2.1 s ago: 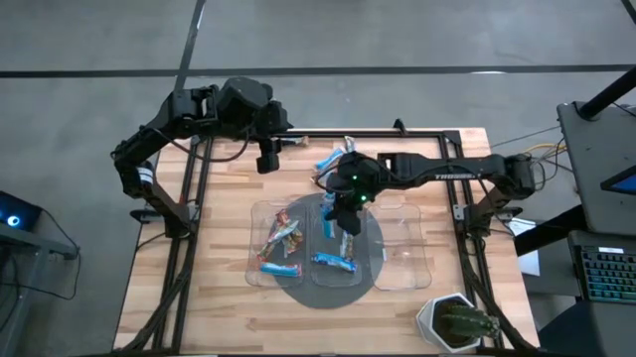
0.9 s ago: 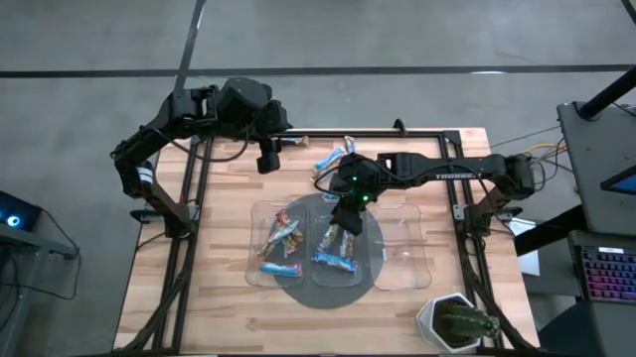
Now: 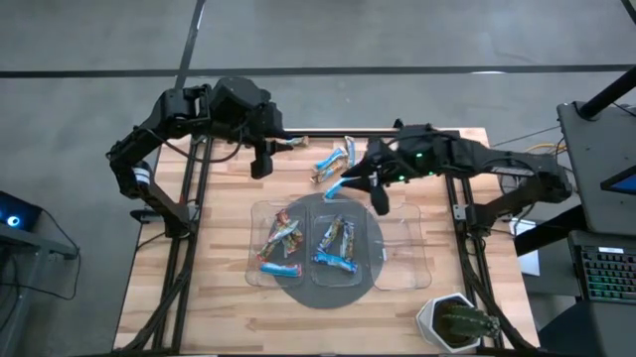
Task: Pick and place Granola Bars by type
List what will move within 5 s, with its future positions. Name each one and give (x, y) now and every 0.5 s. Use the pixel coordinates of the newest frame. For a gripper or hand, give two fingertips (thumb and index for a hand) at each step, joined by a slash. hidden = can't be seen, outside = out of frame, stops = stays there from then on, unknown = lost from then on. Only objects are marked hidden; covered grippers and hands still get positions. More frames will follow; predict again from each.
robot's left gripper: (291, 140)/(291, 147) (295, 154)/(295, 154) (286, 158)/(286, 158) (270, 153)/(270, 153) stops
robot's right gripper: (341, 183)/(341, 176) (358, 165)/(359, 161) (359, 160)/(360, 157) (359, 159)/(359, 156) (364, 139)/(368, 134) (354, 133)/(363, 128) (332, 131)/(343, 124) (330, 149)/(333, 133) (332, 152)/(330, 135) (331, 154)/(330, 137) (331, 166)/(329, 152)

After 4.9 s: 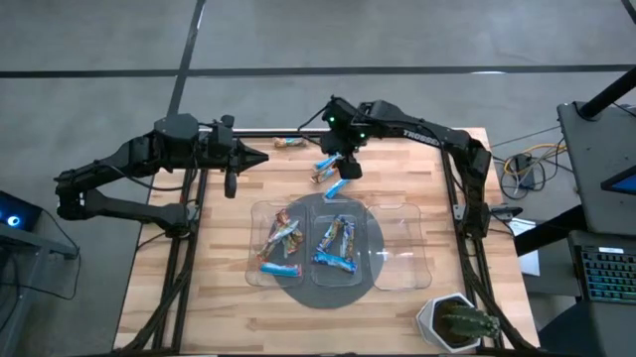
hand on the right: outside outside outside (347, 344)/(385, 343) (349, 344)/(384, 340) (351, 345)/(384, 338) (354, 348)/(386, 341) stops
robot's right gripper: (333, 166)/(330, 152) (331, 165)/(330, 153) (326, 171)/(324, 160) (327, 174)/(322, 163) (330, 178)/(325, 168) (329, 175)/(325, 167) stops

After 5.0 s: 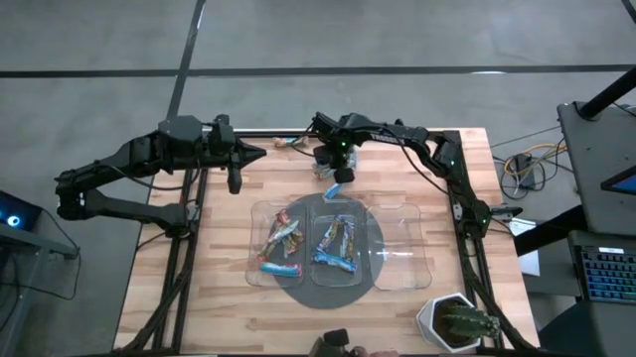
hand on the right: (356, 350)/(392, 352) outside outside outside outside outside (376, 339)/(410, 342) (376, 340)/(410, 340) (376, 341)/(409, 339) (376, 341)/(408, 338) outside
robot's right gripper: (330, 168)/(330, 168) (333, 175)/(331, 167) (335, 177)/(331, 162) (335, 178)/(331, 164) (347, 181)/(343, 167) (346, 172)/(343, 160) (341, 173)/(338, 162) (343, 176)/(339, 166) (342, 173)/(340, 169) (342, 172)/(340, 168) (339, 163)/(338, 160)

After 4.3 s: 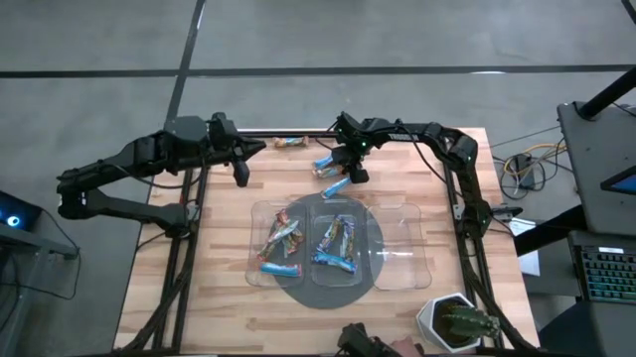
brown granola bar: (332, 171) (333, 176) (333, 181) (334, 186) (355, 196) (378, 212) (387, 226) (391, 235) stops
robot's right gripper: (342, 173)/(340, 169) (341, 165)/(340, 161) (336, 171)/(334, 168) (348, 188)/(346, 185) (375, 194)/(374, 190) (395, 221)/(395, 217) (404, 232)/(404, 229) (395, 235)/(396, 224) (374, 224)/(374, 218) (365, 183)/(365, 181) (375, 137)/(375, 137)

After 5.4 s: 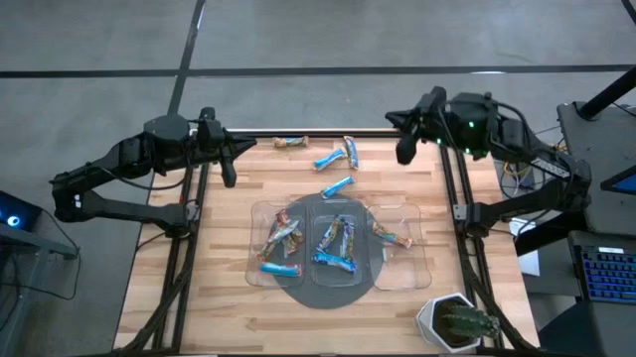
hand on the left: outside outside outside outside outside outside (229, 342)/(223, 327) (245, 337)/(240, 321) (257, 334)/(253, 318) stops
robot's left gripper: (256, 141)/(256, 141) (256, 141)/(256, 141) (256, 141)/(256, 141) (248, 120)/(248, 120) (259, 100)/(259, 100) (272, 98)/(274, 102) (279, 105)/(284, 118) (287, 123)/(291, 135) (293, 138)/(295, 149) (293, 139)/(296, 150) (288, 145)/(290, 155)
robot's right gripper: (386, 115)/(386, 115) (370, 114)/(371, 114) (354, 122)/(355, 120) (351, 118)/(353, 116) (357, 114)/(357, 111) stops

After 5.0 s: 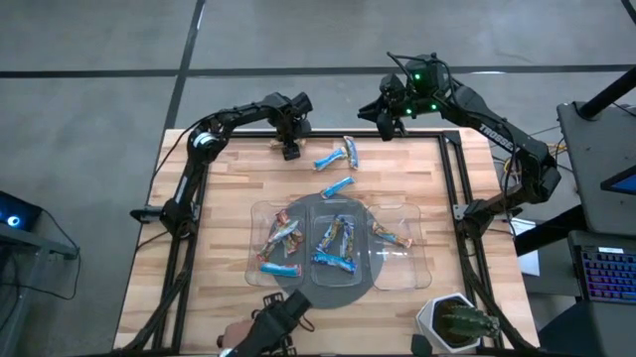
brown granola bar: (288, 144) (287, 145) (294, 144) (305, 142) (316, 139) (326, 171) (357, 179) (385, 197) (395, 202) stops
robot's left gripper: (288, 145)/(290, 155) (289, 147)/(290, 150) (284, 142)/(285, 145) (307, 130)/(308, 133) (317, 131)/(317, 135) (333, 165)/(333, 169) (361, 178)/(360, 182) (389, 196)/(389, 200) (402, 202)/(401, 206) (401, 205)/(401, 209) (399, 208)/(399, 211)
robot's right gripper: (358, 115)/(359, 112) (358, 115)/(359, 112) (358, 115)/(359, 112) (361, 113)/(361, 110) (378, 105)/(379, 102) (401, 102)/(402, 99) (401, 107)/(402, 104) stops

